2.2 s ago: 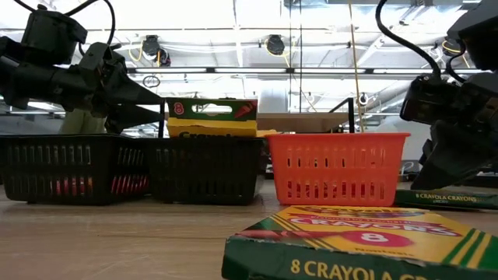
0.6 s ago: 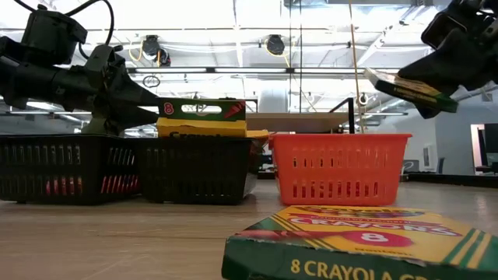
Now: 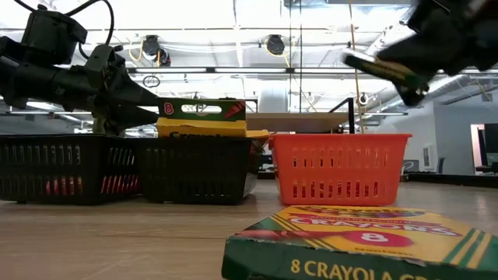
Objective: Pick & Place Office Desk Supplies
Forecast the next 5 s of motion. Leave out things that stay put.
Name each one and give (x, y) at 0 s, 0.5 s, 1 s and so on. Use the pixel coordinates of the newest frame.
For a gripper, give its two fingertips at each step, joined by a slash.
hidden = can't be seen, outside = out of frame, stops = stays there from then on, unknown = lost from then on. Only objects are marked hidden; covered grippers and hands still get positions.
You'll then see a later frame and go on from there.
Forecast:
green and yellow crayon box: (385, 72) (266, 71) (211, 65) hidden hidden hidden hidden hidden hidden hidden hidden
robot's left gripper: (164, 116)/(164, 101) (163, 121)/(163, 105) (158, 133)/(159, 117) (158, 132)/(157, 114) (158, 131)/(157, 114) (160, 97)/(152, 75) outside outside outside outside (177, 19)/outside
robot's right gripper: (377, 67)/(377, 67) (283, 64)/(283, 64) (232, 68)/(232, 68) (229, 65)/(229, 75) (237, 33)/(233, 73) outside outside outside outside outside outside

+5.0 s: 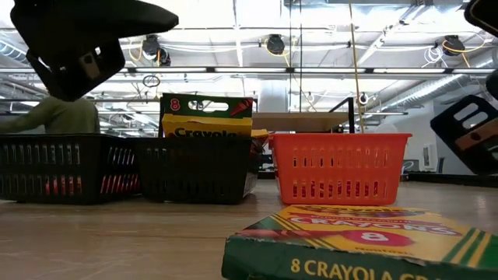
green and yellow crayon box: (366, 245) (366, 245) (366, 245) (366, 245) (366, 245) (366, 245) (366, 245) (358, 247) (333, 242) (364, 168) (395, 95)
robot's left gripper: (177, 19)/outside (179, 20)/outside (190, 20)/outside (210, 12)/outside (213, 13)/outside (211, 12)/outside (211, 12)/outside (208, 9)/outside stops
robot's right gripper: outside outside outside outside outside/(467, 197) outside/(452, 212) outside/(450, 230) outside/(449, 270) outside outside (381, 92)/(381, 92)

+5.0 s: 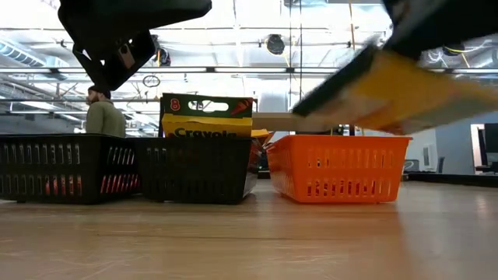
green and yellow crayon box: (395, 95) (348, 80) (305, 87) (285, 119) (285, 132) (285, 134) (285, 134) (285, 134) (285, 134) (285, 134) (287, 138)
robot's left gripper: (209, 5)/outside (216, 11)/outside outside (113, 67)/(93, 43) (102, 98)/(76, 75) (101, 98)/(80, 65) (99, 87)/(73, 49) (95, 84)/(67, 42) (90, 84)/(57, 40) (83, 84)/(45, 37) (83, 84)/(47, 37)
robot's right gripper: (381, 92)/(381, 92) outside (298, 59)/(298, 59) (270, 89)/(270, 89) (254, 56)/(254, 56) (290, 54)/(280, 63) (278, 38)/(254, 61) (267, 114)/(264, 110) (276, 98)/(276, 103) (297, 102)/(296, 99) (273, 142)/(280, 130)

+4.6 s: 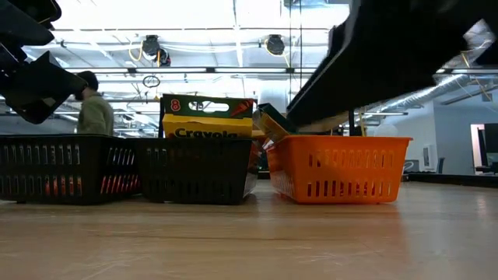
green and yellow crayon box: (285, 134) (287, 138) (287, 140) (287, 140) (287, 139) (287, 139) (287, 139) (287, 139) (296, 135) (297, 135) (297, 142)
robot's left gripper: (83, 84)/(47, 37) (83, 84)/(47, 37) (83, 84)/(47, 37) (83, 84)/(46, 37) (85, 83)/(46, 39) (86, 81)/(44, 40) (78, 81)/(33, 34) (78, 80)/(34, 31) (80, 67)/(35, 13) stops
robot's right gripper: (292, 124)/(293, 116) (271, 140)/(279, 129) (265, 141)/(275, 131) (295, 106)/(299, 102) (317, 85)/(311, 94) (302, 93)/(293, 112) (291, 112)/(280, 130) (292, 114)/(280, 135) (297, 105)/(283, 130) (296, 108)/(286, 122) (296, 132)/(295, 132)

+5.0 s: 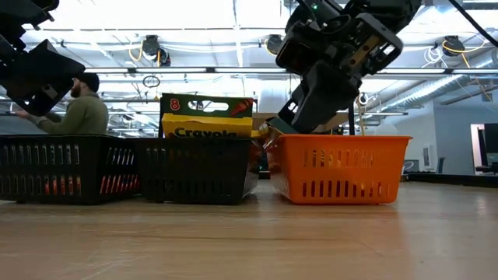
green and yellow crayon box: (297, 142) (297, 142) (297, 142) (284, 126) (276, 125) (276, 138) (276, 137) (276, 130) (277, 135) (280, 137) (274, 135)
green and yellow crayon box: (207, 127) (207, 127) (207, 127) (188, 124) (176, 123) (176, 123) (176, 123) (176, 123) (176, 123) (176, 123) (170, 122)
orange plastic basket: (337, 169) (337, 169) (337, 169) (318, 148) (318, 148) (333, 168) (332, 165) (329, 153) (332, 164) (333, 167) (318, 166)
black plastic basket: (196, 170) (196, 170) (196, 170) (178, 170) (167, 170) stops
black plastic basket: (66, 169) (66, 169) (66, 169) (52, 169) (43, 169) stops
robot's left gripper: (80, 67)/(34, 13) (80, 67)/(35, 13) (80, 67)/(35, 13) (80, 66)/(35, 11) (81, 63)/(35, 6) (81, 62)/(35, 5) (81, 62)/(35, 5) (81, 62)/(35, 7) (89, 62)/(46, 12) (101, 66)/(66, 20) (100, 66)/(66, 20)
robot's right gripper: (296, 132)/(295, 132) (288, 133)/(283, 139) (295, 123)/(282, 144) (292, 154)/(281, 172) (283, 143)/(274, 159) (276, 151)/(276, 151) (280, 139)/(273, 152) (279, 131)/(267, 153) (279, 132)/(266, 153) (284, 137)/(267, 154) (274, 164)/(273, 165)

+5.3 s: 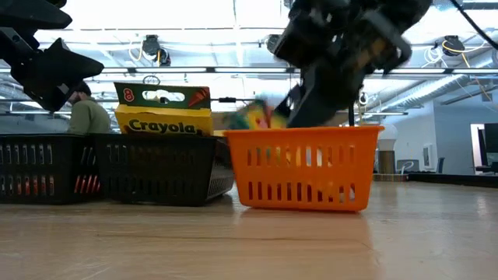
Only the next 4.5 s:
green and yellow crayon box: (266, 132) (270, 28) (241, 21) (240, 16) (218, 40) (191, 68) (190, 71) (190, 86) (162, 117) (162, 117)
robot's left gripper: (100, 66)/(66, 20) (101, 66)/(66, 20) (101, 59)/(65, 10) (101, 59)/(65, 10) (102, 58)/(64, 11) (102, 57)/(64, 11) (103, 57)/(65, 11) (103, 57)/(66, 11) (102, 53)/(65, 5) (109, 57)/(79, 10)
robot's right gripper: (284, 142)/(284, 142) (284, 38)/(284, 38) (261, 28)/(261, 28) (260, 13)/(260, 13) (244, 37)/(244, 37) (220, 66)/(220, 66) (219, 71)/(219, 71) (223, 82)/(218, 72) (226, 80)/(222, 67) outside

